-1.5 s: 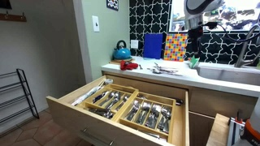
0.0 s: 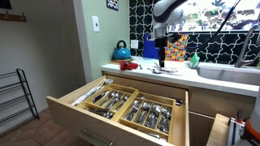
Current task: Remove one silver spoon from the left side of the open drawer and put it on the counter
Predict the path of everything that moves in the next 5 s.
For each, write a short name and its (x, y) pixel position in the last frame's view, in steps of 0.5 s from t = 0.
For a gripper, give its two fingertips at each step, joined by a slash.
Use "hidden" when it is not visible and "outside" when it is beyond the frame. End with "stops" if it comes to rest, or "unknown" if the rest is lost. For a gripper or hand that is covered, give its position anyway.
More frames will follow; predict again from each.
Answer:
gripper: (161, 66)/(163, 67) (146, 75)/(146, 76) (138, 81)/(136, 83) (137, 81)/(136, 82) (133, 86)/(129, 87) (129, 89)/(123, 91) (125, 91)/(119, 92) (123, 93)/(117, 94) (121, 95)/(117, 96) (121, 97)/(117, 97) (119, 96)/(118, 96)

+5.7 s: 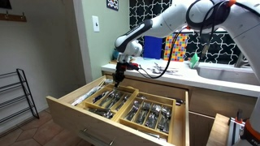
silver spoon: (109, 93) (112, 88) (123, 72) (141, 61) (150, 57) (154, 55) (155, 54) (154, 53) (151, 54) (149, 54) (147, 56)
gripper: (117, 87)/(116, 87) (120, 81)/(120, 81) (132, 70)/(132, 70) (150, 61)/(150, 61) (162, 60)/(162, 59) (162, 59)/(162, 59) (162, 56)/(162, 56) (162, 57)/(162, 57) (161, 57)/(161, 57) (152, 56)/(152, 56) (149, 57)/(149, 57)

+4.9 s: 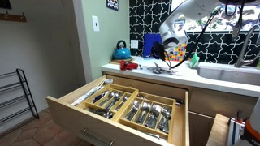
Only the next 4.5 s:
silver spoon: (147, 56) (147, 56) (147, 56) (147, 59) (147, 63) (146, 66) stops
gripper: (150, 57)/(149, 57) (149, 57)/(149, 57) (149, 58)/(149, 57) (150, 61)/(150, 61) (150, 66)/(150, 65) (150, 67)/(150, 66) (151, 68)/(149, 63) (152, 63)/(148, 55) (160, 66)/(152, 60) (169, 69)/(159, 66)

